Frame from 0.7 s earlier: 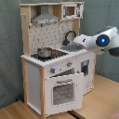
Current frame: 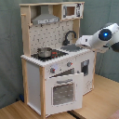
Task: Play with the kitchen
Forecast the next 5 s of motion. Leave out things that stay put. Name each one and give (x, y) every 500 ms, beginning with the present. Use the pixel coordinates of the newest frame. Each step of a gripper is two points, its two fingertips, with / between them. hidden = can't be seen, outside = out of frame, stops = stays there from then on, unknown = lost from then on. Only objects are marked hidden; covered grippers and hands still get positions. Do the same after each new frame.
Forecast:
gripper: (82, 48)/(92, 51) (81, 53)/(92, 54) (80, 56)/(91, 57) (80, 57)/(89, 57) (79, 59)/(89, 59) (79, 65)/(88, 64) (78, 67)/(87, 66) (82, 67)/(82, 67) (80, 67)/(80, 67) (78, 68)/(78, 68) (77, 71)/(77, 71)

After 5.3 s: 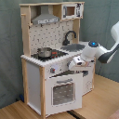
white oven door with window: (64, 94) (64, 94) (65, 95) (66, 96) (66, 97) (66, 99) (67, 100) (67, 101) (67, 101) (66, 102) (66, 102)
gripper: (77, 73)/(77, 73) (76, 75)/(76, 75) (76, 77)/(76, 77) (77, 77)/(77, 77) (79, 80)/(79, 80) (80, 83)/(80, 83) (82, 85)/(82, 85) (83, 86)/(83, 86) (83, 86)/(83, 86) (82, 86)/(82, 86) (77, 83)/(88, 89)

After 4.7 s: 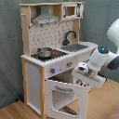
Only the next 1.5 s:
gripper: (82, 86)/(82, 86) (77, 83)/(88, 89) (78, 81)/(89, 87) (79, 76)/(90, 82)

